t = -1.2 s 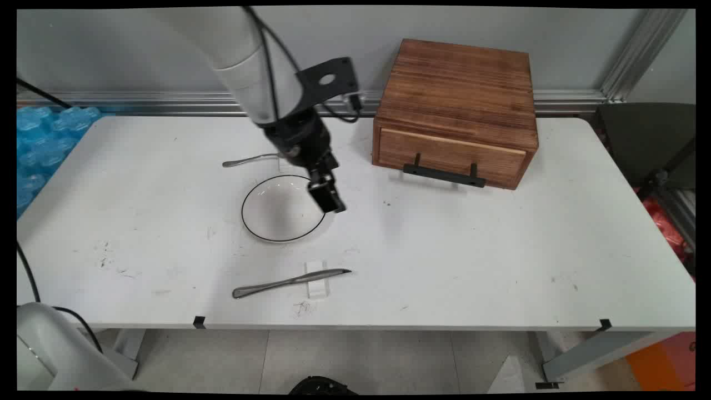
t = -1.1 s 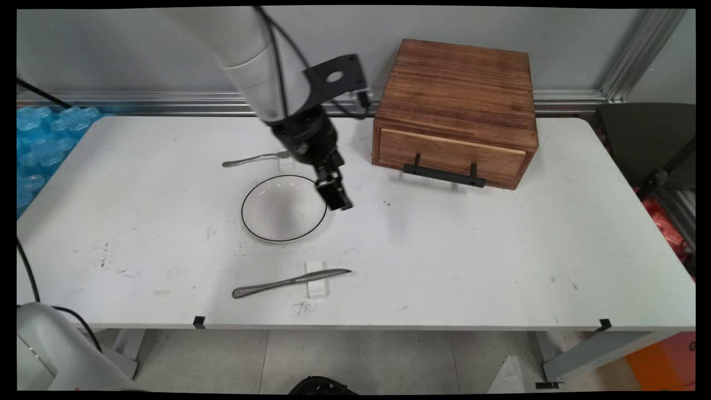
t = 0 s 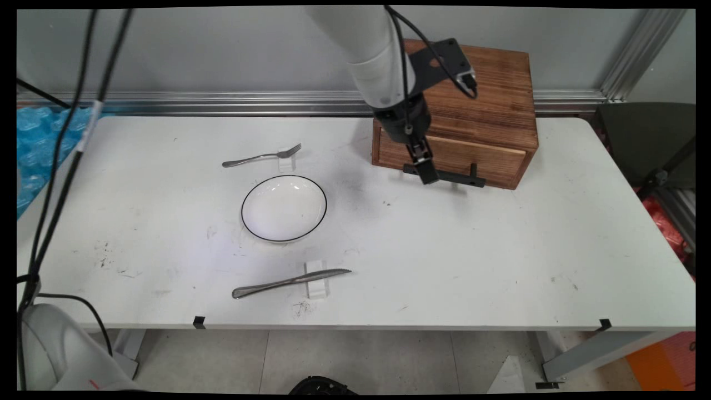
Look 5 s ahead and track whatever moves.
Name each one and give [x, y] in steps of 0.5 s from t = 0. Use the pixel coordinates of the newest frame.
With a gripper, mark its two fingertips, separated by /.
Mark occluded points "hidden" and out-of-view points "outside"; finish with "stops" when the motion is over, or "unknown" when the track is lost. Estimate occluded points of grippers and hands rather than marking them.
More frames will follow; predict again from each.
wooden drawer with black handle: [455, 120] [455, 120] [455, 120] [455, 120] [455, 121] [455, 128] [453, 142] [452, 157] [450, 173] [448, 190] [446, 204]
robot gripper: [430, 183]/[425, 167] [443, 187]/[439, 169] [446, 195]/[442, 173] [442, 203]/[439, 175] [435, 211]/[434, 175] [429, 223]/[430, 185] [423, 242]/[425, 202] [419, 262]/[422, 219] [415, 287]/[419, 240] [409, 311]/[415, 261] [404, 331]/[411, 278]

